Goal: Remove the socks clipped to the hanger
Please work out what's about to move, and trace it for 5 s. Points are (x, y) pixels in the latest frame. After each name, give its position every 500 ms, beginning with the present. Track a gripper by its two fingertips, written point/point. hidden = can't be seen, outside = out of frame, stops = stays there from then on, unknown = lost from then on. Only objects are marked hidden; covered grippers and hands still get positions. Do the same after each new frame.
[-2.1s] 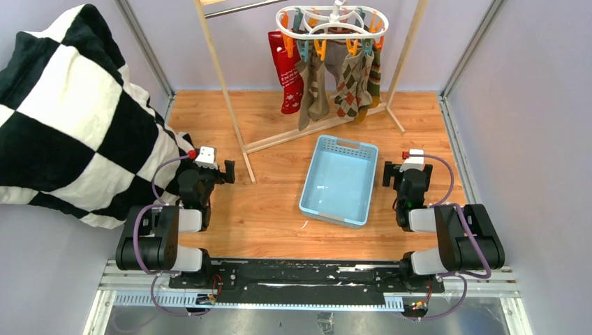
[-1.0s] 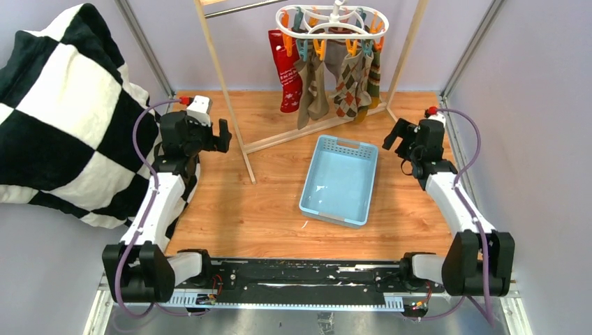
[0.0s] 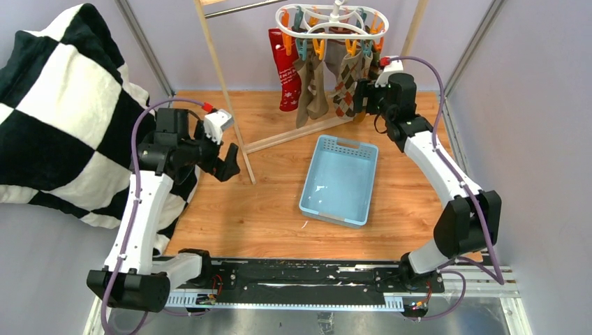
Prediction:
brown argyle sock: (360, 84) (364, 85) (364, 84) (357, 79) (360, 74) (360, 79) (360, 87) (361, 83) (358, 87) (357, 86) (351, 94)
brown argyle sock: (346, 85) (348, 85) (348, 84) (345, 79) (349, 74) (346, 80) (343, 87) (346, 84) (342, 88) (341, 87) (336, 94)
wooden clothes rack: (308, 89) (308, 88) (307, 87) (309, 85) (318, 82) (323, 81) stops
robot's left gripper: (219, 153)/(239, 169) (233, 132)/(253, 147) (221, 114)/(246, 125) (217, 109)/(243, 118) (217, 108)/(243, 116) (215, 116)/(242, 124) (219, 129)/(244, 139) (222, 137)/(246, 149) (224, 135)/(248, 148) (228, 135)/(250, 148) (251, 117)/(271, 131)
robot's right gripper: (353, 97)/(376, 95) (362, 94)/(384, 94) (400, 75)/(421, 83) (394, 67)/(407, 70) (405, 77)/(407, 78) (407, 86)/(410, 86) (404, 81)/(426, 85) (371, 98)/(392, 97) (342, 96)/(353, 93) (349, 97)/(349, 97) (339, 107)/(350, 102)

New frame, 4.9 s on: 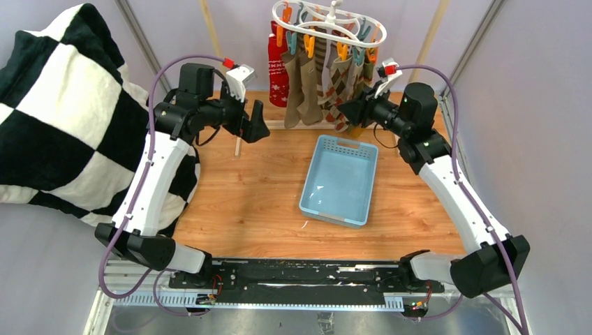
brown argyle sock: (351, 94) (352, 91) (349, 93) (339, 97) (326, 101) (313, 104) (310, 104) (311, 99) (311, 102) (309, 107) (307, 109)
brown argyle sock: (336, 94) (339, 87) (335, 89) (331, 90) (323, 88) (315, 86) (317, 85) stops
robot's left gripper: (248, 118)/(269, 132) (248, 127)/(269, 139) (244, 130)/(266, 144) (248, 132)/(269, 145) (264, 123)/(282, 137) (284, 126)/(298, 142) (289, 129)/(302, 147) (281, 114)/(284, 118) (285, 120)/(285, 120) (280, 141)/(280, 141) (280, 145)/(281, 145)
robot's right gripper: (338, 106)/(344, 102) (338, 116)/(355, 113) (349, 98)/(356, 98) (339, 112)/(339, 112) (313, 120)/(313, 120) (305, 117)/(305, 117) (297, 119)/(297, 119) (291, 117)/(292, 116) (298, 115)/(303, 112) (318, 115)/(328, 113) (306, 108)/(313, 109)

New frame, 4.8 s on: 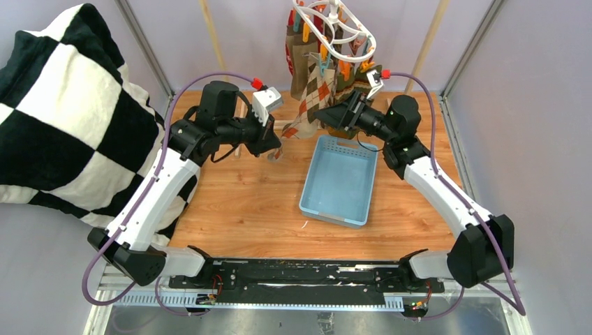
robot's left gripper: (281, 144)/(281, 144) (272, 138)/(287, 158) (280, 105)/(292, 122) (300, 102)/(301, 121) (297, 90)/(299, 106) (307, 96)/(303, 112) (306, 99)/(306, 102) (304, 100)/(304, 101) (306, 96)/(306, 96) (310, 99)/(310, 99) (313, 102)/(313, 102)
robot's right gripper: (313, 113)/(322, 113) (302, 106)/(302, 106) (305, 107)/(305, 107) (304, 109)/(304, 109) (305, 109)/(305, 109) (306, 106)/(306, 106) (308, 105)/(308, 105) (317, 96)/(320, 96) (301, 78)/(318, 76) (294, 71)/(317, 71) (301, 57)/(324, 57)

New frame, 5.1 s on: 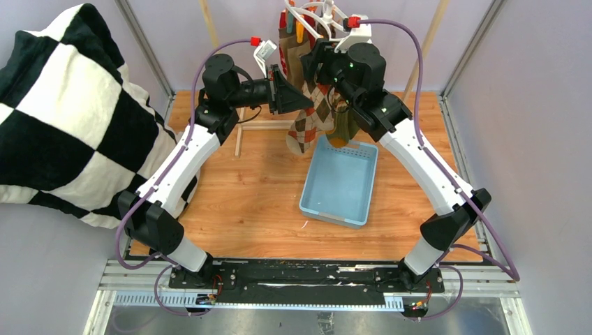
brown argyle sock: (309, 113) (310, 113) (305, 122) (293, 145) (280, 163) (279, 166) (299, 170) (336, 173) stops
robot's left gripper: (314, 102)/(314, 102) (314, 103)/(314, 103) (312, 112)/(312, 112) (294, 129)/(294, 129) (287, 146)/(287, 146) (288, 149)/(288, 149) (259, 130)/(273, 139) (248, 132)/(265, 141) (246, 135)/(264, 144) (241, 134)/(260, 143) (241, 134)/(259, 144)
robot's right gripper: (302, 57)/(324, 57) (310, 55)/(324, 56) (313, 54)/(321, 55) (312, 75)/(332, 77) (294, 161)/(304, 140) (279, 161)/(282, 151) (303, 151)/(303, 151) (341, 158)/(346, 157) (339, 150)/(358, 146) (306, 166)/(321, 161) (311, 164)/(311, 164)

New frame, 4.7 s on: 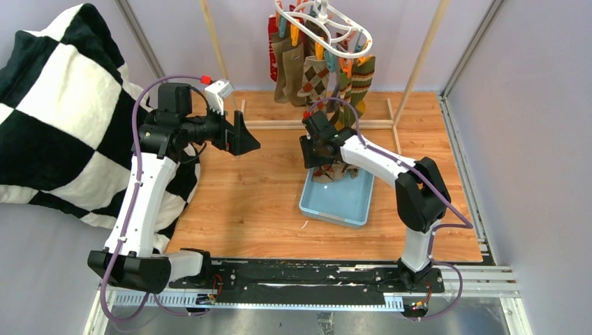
light blue plastic basket: (339, 180) (343, 182) (350, 197) (355, 196) (358, 191) (358, 191) (356, 189) (353, 187) (353, 189) stops
brown argyle sock: (336, 170) (340, 172) (351, 184) (362, 187) (369, 186) (369, 186) (367, 185) (365, 184) (366, 188) stops
brown argyle sock: (315, 87) (318, 88) (320, 91) (323, 91) (325, 89) (328, 88) (331, 87) (332, 88) (335, 87) stops
robot's right gripper: (306, 166)/(314, 164) (320, 164)/(320, 164) (326, 174)/(326, 174) (339, 159)/(345, 166) (320, 158)/(338, 158) (315, 213)/(328, 202) (318, 211)/(321, 209) (310, 193)/(310, 193) (304, 185)/(310, 185) (316, 141)/(337, 141) (318, 105)/(338, 103)

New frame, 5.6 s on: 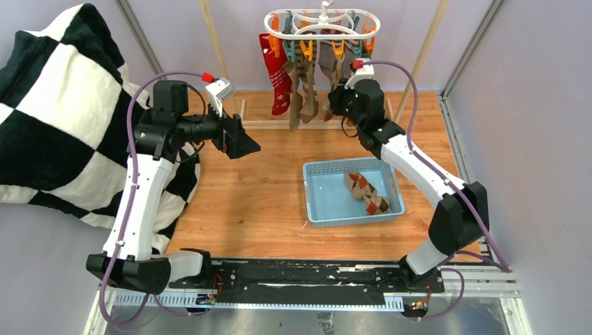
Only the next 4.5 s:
brown argyle sock: (337, 85) (320, 99) (306, 106) (300, 102) (300, 97) (300, 102) (303, 105) (305, 108) (304, 107) (305, 113)
robot's left gripper: (245, 131)/(260, 146) (251, 130)/(265, 144) (275, 117)/(289, 137) (281, 107)/(298, 131) (286, 111)/(290, 116) (290, 119)/(290, 119) (297, 130)/(298, 131) stops
robot's right gripper: (329, 94)/(330, 94) (315, 103)/(315, 103) (303, 109)/(303, 109) (294, 108)/(294, 108) (292, 110)/(292, 110) (307, 95)/(322, 95) (306, 65)/(327, 64) (298, 55)/(319, 54) (302, 51)/(318, 51) (308, 49)/(315, 49)

